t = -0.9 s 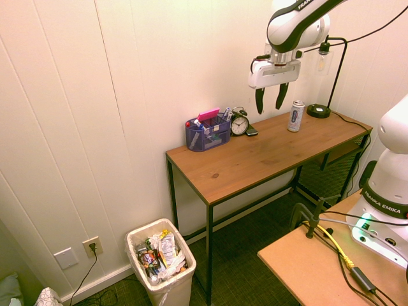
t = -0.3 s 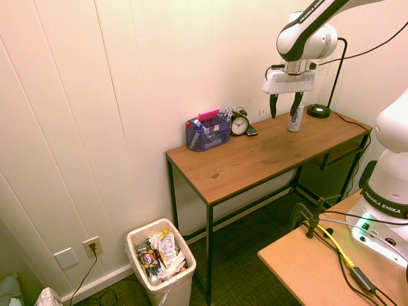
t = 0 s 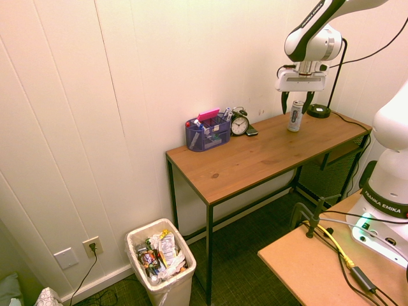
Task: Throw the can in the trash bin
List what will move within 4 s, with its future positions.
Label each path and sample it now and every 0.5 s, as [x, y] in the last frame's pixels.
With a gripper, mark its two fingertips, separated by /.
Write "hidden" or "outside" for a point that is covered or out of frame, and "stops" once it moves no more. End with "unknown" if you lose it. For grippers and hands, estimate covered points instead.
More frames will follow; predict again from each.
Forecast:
silver drink can: [296, 116] [296, 116] [296, 116] [295, 115] [292, 113] [247, 100] [196, 109] [170, 120] [158, 120]
robot gripper: [284, 115]/[303, 114] [290, 114]/[308, 116] [289, 110]/[306, 112] [289, 111]/[305, 112] [287, 110]/[300, 111] [243, 99]/[255, 98] [192, 109]/[204, 106] [166, 120]/[178, 115] [154, 120]/[166, 115]

